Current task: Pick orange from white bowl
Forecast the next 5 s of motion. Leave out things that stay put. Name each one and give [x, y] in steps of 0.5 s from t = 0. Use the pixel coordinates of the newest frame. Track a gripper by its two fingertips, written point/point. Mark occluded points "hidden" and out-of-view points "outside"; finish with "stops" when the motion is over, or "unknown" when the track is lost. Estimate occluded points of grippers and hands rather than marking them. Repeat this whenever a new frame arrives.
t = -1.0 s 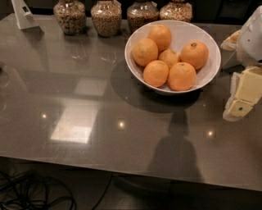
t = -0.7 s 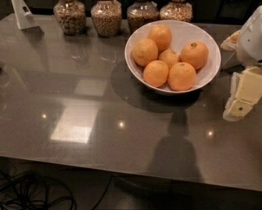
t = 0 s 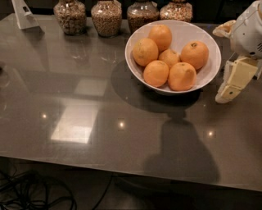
robot gripper: [213, 32]/[218, 101] [208, 25]/[213, 89] [205, 17]/[210, 80] [204, 12]/[209, 73] [201, 5]/[206, 59] [195, 12]/[202, 58] [192, 19]/[200, 60] [190, 26]/[200, 65] [188, 33]/[200, 70] [184, 40]/[197, 75] [182, 43]/[197, 75]

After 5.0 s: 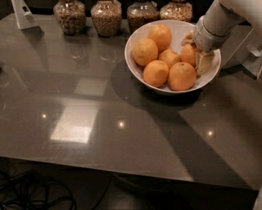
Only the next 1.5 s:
orange: [194, 55] [197, 52] [200, 49] [202, 46]
robot gripper: [182, 43]/[197, 75] [185, 40]/[199, 70] [189, 36]/[201, 65] [191, 34]/[202, 62]

